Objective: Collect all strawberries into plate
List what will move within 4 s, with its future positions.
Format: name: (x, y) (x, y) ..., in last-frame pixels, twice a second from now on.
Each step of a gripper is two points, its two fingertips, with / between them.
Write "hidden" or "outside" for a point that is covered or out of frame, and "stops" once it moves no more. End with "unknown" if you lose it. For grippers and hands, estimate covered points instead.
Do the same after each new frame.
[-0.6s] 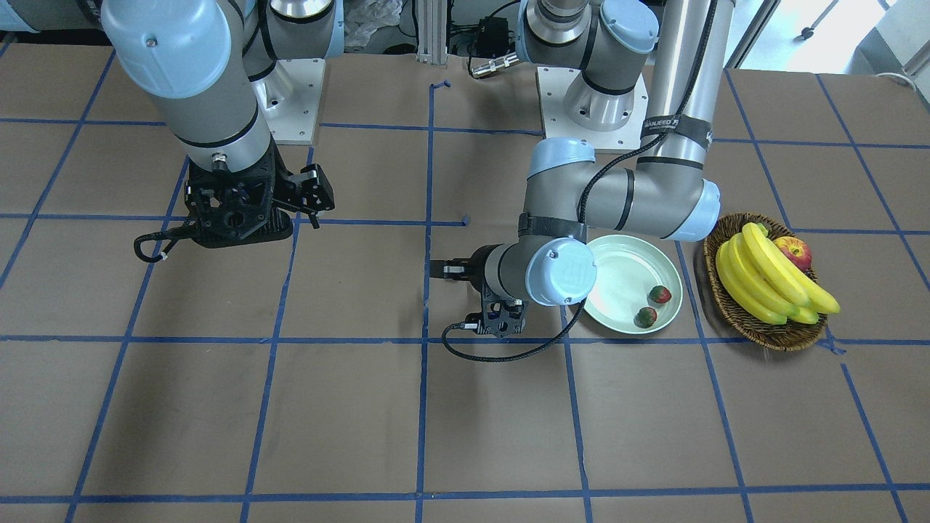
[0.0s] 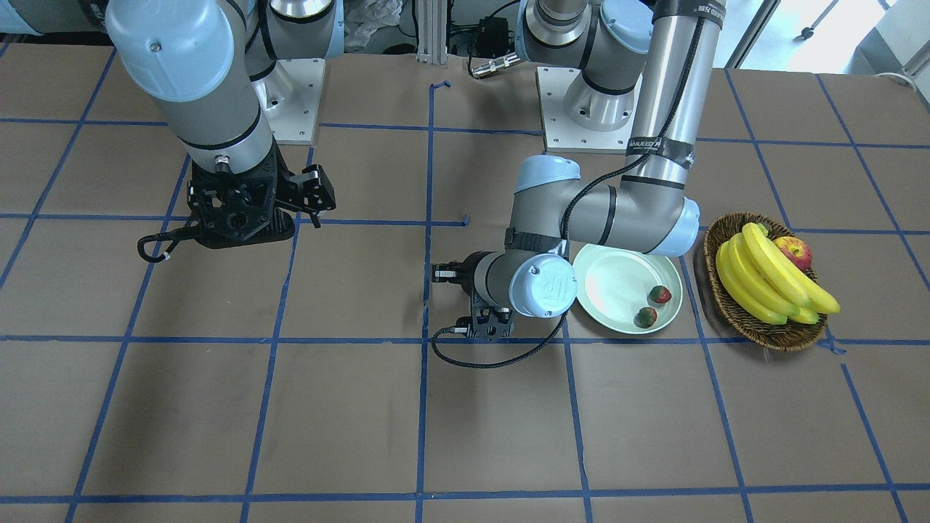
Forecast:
robot's left gripper: (467, 269)/(437, 269) (470, 271)/(456, 271) (513, 276)/(497, 276) (604, 274)/(588, 271) (638, 273)/(621, 269) (667, 296)/(614, 289) (674, 300)/(612, 302) (641, 253)/(575, 256) (633, 218)/(567, 219)

